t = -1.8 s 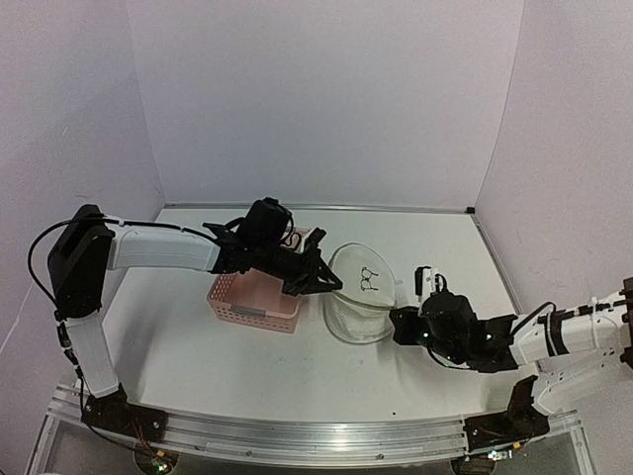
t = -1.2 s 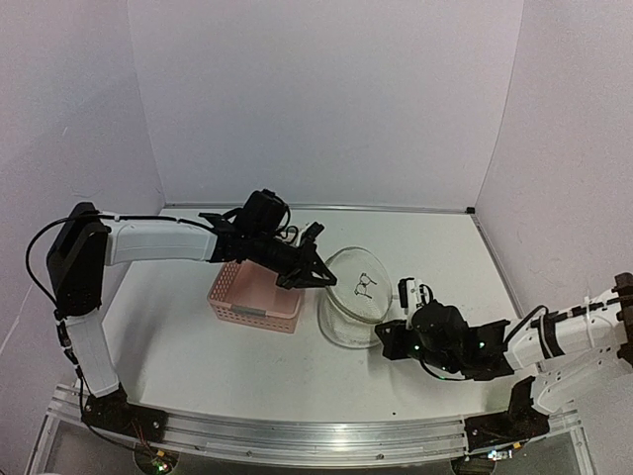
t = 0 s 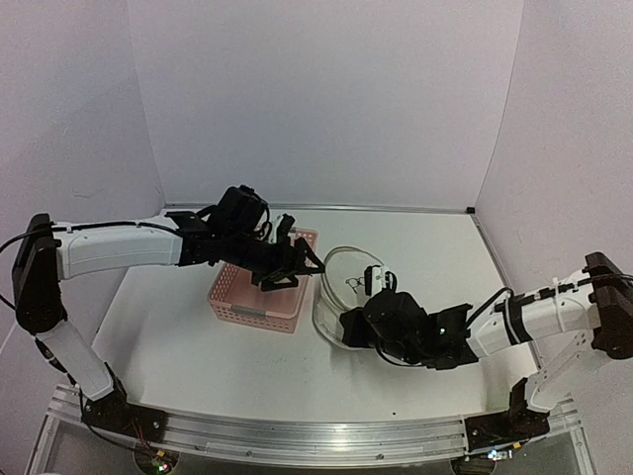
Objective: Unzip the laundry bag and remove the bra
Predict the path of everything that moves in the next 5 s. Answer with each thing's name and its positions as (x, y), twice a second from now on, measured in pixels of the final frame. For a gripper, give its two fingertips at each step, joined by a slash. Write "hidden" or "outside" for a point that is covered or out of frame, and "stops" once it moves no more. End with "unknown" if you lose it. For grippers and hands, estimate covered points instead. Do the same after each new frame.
white mesh laundry bag: (351, 299) (351, 299) (351, 299) (351, 302) (355, 304) (352, 301) (352, 299) (354, 302) (363, 300) (387, 292) (397, 298)
robot's left gripper: (298, 282)/(323, 269) (313, 298)/(337, 282) (330, 299)/(343, 291) (339, 296)/(340, 296) (348, 297)/(349, 297) (344, 292)/(345, 291) (342, 285)/(342, 285) (342, 291)/(342, 291) (349, 290)/(349, 290) (377, 279)/(377, 279) (384, 283)/(384, 283)
robot's right gripper: (343, 318)/(344, 318) (342, 318)/(343, 318) (342, 319)/(343, 319) (352, 328)/(354, 328) (367, 324)/(370, 324) (367, 325)/(389, 324) (376, 292)/(405, 287) (385, 277)/(414, 272) (390, 278)/(411, 276) (408, 273)/(411, 273) (413, 281)/(414, 281)

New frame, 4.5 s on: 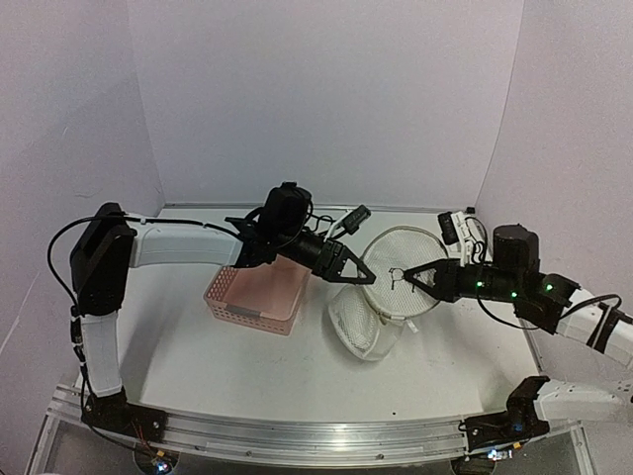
white mesh laundry bag: (387, 292) (397, 297) (383, 310) (369, 319) (366, 318) (365, 320) (363, 330) (362, 340) (361, 350) stops
robot's left gripper: (375, 279)/(375, 279) (384, 282)/(384, 282) (367, 304)/(369, 303) (343, 282)/(349, 281) (324, 279)/(333, 277) (319, 283)/(329, 279) (315, 291)/(326, 288) (316, 290)/(327, 286) (326, 285)/(337, 281) (332, 272)/(349, 273) (338, 276)/(360, 282)
robot's right gripper: (406, 274)/(410, 274) (415, 280)/(415, 280) (399, 301)/(399, 300) (379, 317)/(379, 317) (378, 308)/(378, 308) (361, 338)/(361, 337) (352, 361)/(352, 343) (374, 383)/(372, 356) (393, 393)/(391, 359) (388, 334)/(409, 303) (387, 315)/(414, 305)

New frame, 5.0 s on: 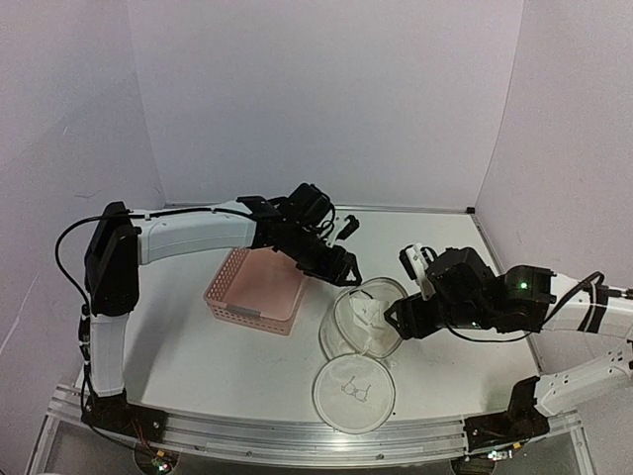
white mesh laundry bag: (361, 350) (361, 350) (361, 350) (360, 351) (361, 354) (372, 353) (379, 356) stops
plain white garment: (371, 318) (371, 318) (371, 318) (368, 318) (358, 320) (357, 322) (358, 331) (357, 329) (358, 324) (361, 322) (364, 318)
robot's left gripper: (339, 277)/(360, 284) (345, 277)/(366, 288) (345, 276)/(364, 288) (346, 288)/(356, 295) (334, 306)/(335, 307) (330, 319)/(330, 319) (332, 345)/(332, 345) (334, 343)/(334, 344) (334, 337)/(335, 337) (336, 316)/(337, 317) (340, 314)/(341, 314)
robot's right gripper: (386, 315)/(413, 305) (376, 312)/(402, 306) (375, 312)/(401, 306) (370, 312)/(396, 306) (358, 314)/(385, 304) (354, 317)/(380, 307) (345, 320)/(372, 315) (356, 321)/(357, 321) (358, 304)/(359, 304) (369, 314)/(370, 313) (376, 300)/(377, 299)

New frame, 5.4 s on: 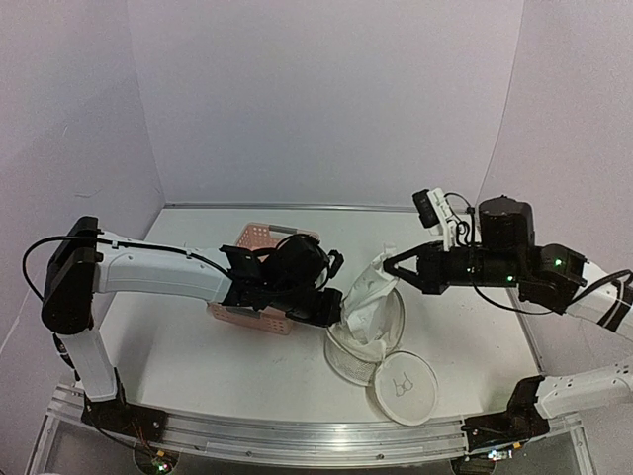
white mesh laundry bag: (379, 351) (379, 354) (379, 361) (372, 364) (365, 368) (362, 369) (361, 369) (363, 369) (367, 368) stops
plain white garment: (367, 305) (389, 266) (383, 203) (341, 225) (298, 248) (275, 264) (269, 275) (265, 280) stops
white bra with black trim: hidden (360, 334) (358, 339) (350, 344) (341, 348) (337, 350) (336, 350) (338, 349) (344, 346) stops
robot's left gripper: (340, 317)/(341, 317) (340, 317)/(340, 317) (336, 335)/(336, 336) (320, 340)/(320, 340) (314, 346)/(315, 346) (311, 348)/(312, 348) (309, 349)/(310, 349) (312, 347)/(313, 348) (324, 344)/(325, 344) (332, 333)/(332, 333) (327, 330)/(328, 330)
robot's right gripper: (386, 265)/(387, 265) (403, 214)/(404, 214) (391, 144)/(392, 144) (324, 151)/(325, 151) (285, 208)/(287, 209) (263, 246)/(264, 246) (253, 250)/(260, 250) (261, 240)/(281, 241) (326, 243)/(346, 242) (373, 311)/(384, 306) (355, 331)/(367, 323)

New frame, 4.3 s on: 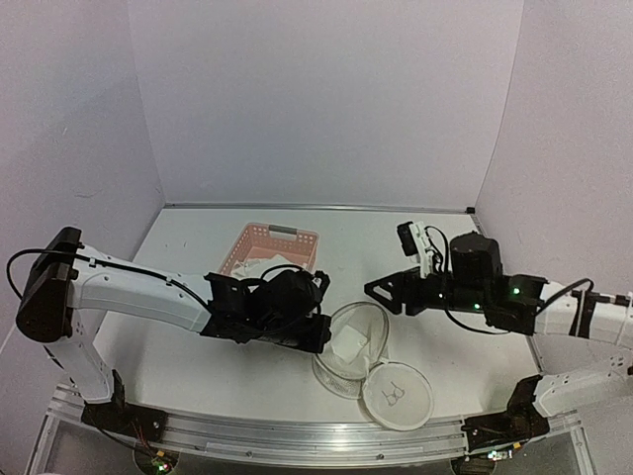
white mesh laundry bag: (370, 367) (370, 366) (371, 364) (370, 366) (368, 366) (369, 366) (370, 367) (370, 368) (369, 369) (365, 369) (355, 367)
robot's left gripper: (328, 337)/(328, 337) (328, 331)/(328, 331) (326, 331)/(326, 331) (319, 338)/(319, 338) (316, 340)/(316, 340) (315, 339)/(316, 339) (316, 339)/(316, 339) (316, 339)/(316, 339) (315, 339)/(316, 339) (312, 329)/(313, 329) (313, 301)/(313, 301)
robot's right gripper: (366, 288)/(380, 284) (364, 323)/(374, 317) (343, 321)/(358, 312) (340, 334)/(356, 325) (339, 323)/(354, 313) (337, 333)/(349, 325) (344, 335)/(360, 327) (344, 340)/(362, 332) (351, 338)/(352, 338) (366, 329)/(367, 328) (368, 335)/(369, 334)

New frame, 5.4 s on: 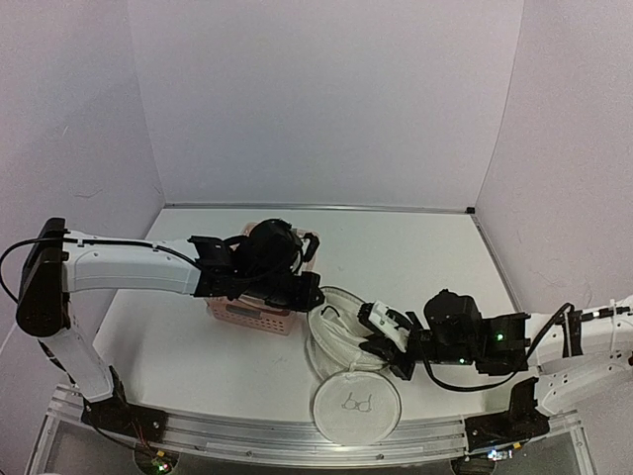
white mesh laundry bag: (353, 366) (363, 369) (372, 371) (373, 371) (373, 371) (373, 370) (373, 370) (371, 373) (360, 371) stops
white bra with black trim: (346, 334) (350, 338) (354, 341) (354, 340) (354, 338) (354, 338) (353, 338) (352, 338) (352, 334) (359, 329) (368, 308)
robot's left gripper: (321, 299)/(321, 299) (326, 315)/(326, 315) (334, 328)/(334, 328) (334, 327)/(334, 327) (333, 326)/(333, 326) (332, 327)/(333, 327) (333, 326)/(333, 326) (332, 325)/(333, 325) (324, 312)/(325, 313) (328, 309)/(329, 309) (329, 316)/(330, 316)
robot's right gripper: (361, 345)/(362, 343) (365, 334)/(367, 329) (355, 337)/(364, 318) (368, 331)/(374, 321) (360, 329)/(367, 319) (346, 329)/(356, 314) (345, 334)/(351, 323) (349, 330)/(349, 330) (362, 326)/(362, 326) (371, 306)/(371, 306) (382, 270)/(382, 270)

